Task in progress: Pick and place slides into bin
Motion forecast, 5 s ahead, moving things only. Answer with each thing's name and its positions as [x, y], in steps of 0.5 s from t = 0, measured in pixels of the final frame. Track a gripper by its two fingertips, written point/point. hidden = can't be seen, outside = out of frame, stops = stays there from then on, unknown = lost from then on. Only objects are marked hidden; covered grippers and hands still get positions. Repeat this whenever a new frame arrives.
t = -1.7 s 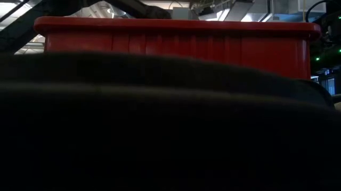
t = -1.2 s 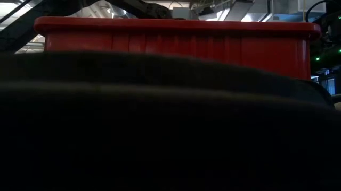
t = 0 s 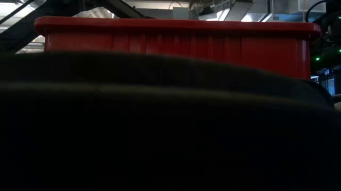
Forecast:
left gripper: [170, 77]/[152, 77] [168, 61]/[151, 61] [165, 45]/[149, 45] outside outside outside [95, 6]/[92, 5] [88, 5]/[85, 4] [81, 5]/[78, 4] [74, 4]/[71, 3] [74, 7]/[71, 6]

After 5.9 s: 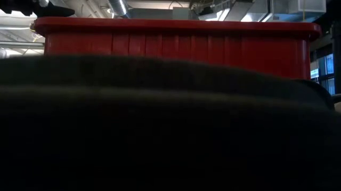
brown slide sandal: hidden hidden hidden hidden hidden [273, 2] [181, 3] [204, 12] hidden hidden hidden
left gripper: [75, 12]/[71, 11] [76, 13]/[72, 13] [76, 13]/[72, 13] [76, 13]/[72, 13] [76, 13]/[72, 13] [76, 13]/[72, 13] [75, 13]/[72, 13] [68, 18]/[64, 4] [65, 20]/[68, 8] stops
right gripper: outside outside outside outside outside outside outside [205, 4]/[223, 7] [210, 42]/[224, 44] [205, 56]/[218, 57] [202, 65]/[215, 66]

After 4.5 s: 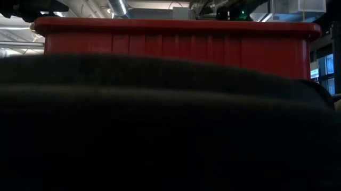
right gripper: [205, 56]/[218, 57] [202, 65]/[215, 66] [200, 71]/[213, 72] [200, 73]/[213, 74] [200, 74]/[213, 75] [200, 74]/[213, 75] [200, 74]/[213, 75] [200, 74]/[213, 75] [200, 75]/[214, 76] stops

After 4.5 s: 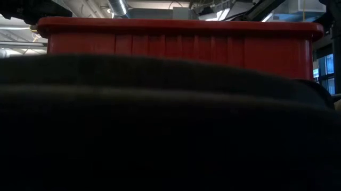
right gripper: [198, 75]/[216, 76] [197, 75]/[217, 76] [197, 75]/[218, 76] [196, 75]/[218, 76] [196, 75]/[218, 76] [200, 53]/[221, 54] [193, 18]/[209, 11] outside outside outside outside

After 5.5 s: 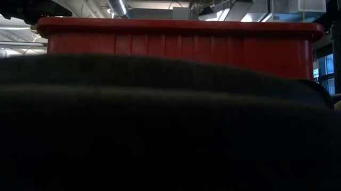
brown slide sandal: [339, 107] [338, 103] [338, 100] [339, 91] [290, 58] [207, 12] hidden hidden hidden hidden hidden
right gripper: outside outside outside outside outside outside [194, 37]/[208, 38] [194, 53]/[208, 55] [198, 68]/[211, 69] [202, 75]/[217, 76] [202, 77]/[220, 78]

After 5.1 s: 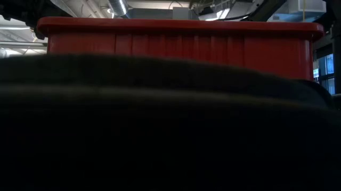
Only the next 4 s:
left gripper: [68, 29]/[75, 20] [68, 29]/[75, 20] [68, 29]/[75, 20] [68, 29]/[75, 20] [68, 29]/[75, 20] [68, 29]/[75, 20] [69, 29]/[76, 19] [70, 23]/[76, 10] [67, 12]/[66, 2]
right gripper: [201, 77]/[221, 78] [200, 77]/[223, 78] [198, 67]/[220, 68] [196, 57]/[217, 58] [194, 50]/[216, 51] outside outside outside outside

